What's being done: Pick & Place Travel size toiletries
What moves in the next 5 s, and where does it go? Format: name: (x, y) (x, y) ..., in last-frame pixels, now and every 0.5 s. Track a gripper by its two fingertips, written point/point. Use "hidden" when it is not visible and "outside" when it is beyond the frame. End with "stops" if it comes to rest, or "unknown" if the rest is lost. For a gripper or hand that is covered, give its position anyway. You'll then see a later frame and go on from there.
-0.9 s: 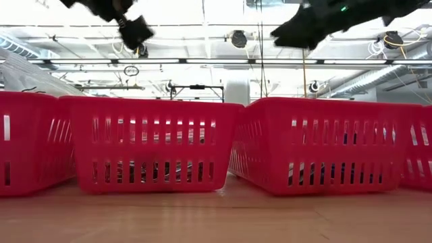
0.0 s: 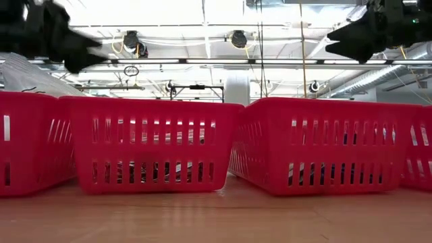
robot's left gripper: (110, 57)/(102, 43) (115, 74)/(108, 62) stops
robot's right gripper: (327, 35)/(324, 47) (329, 53)/(325, 64) (329, 60)/(324, 71) (329, 68)/(324, 80) stops

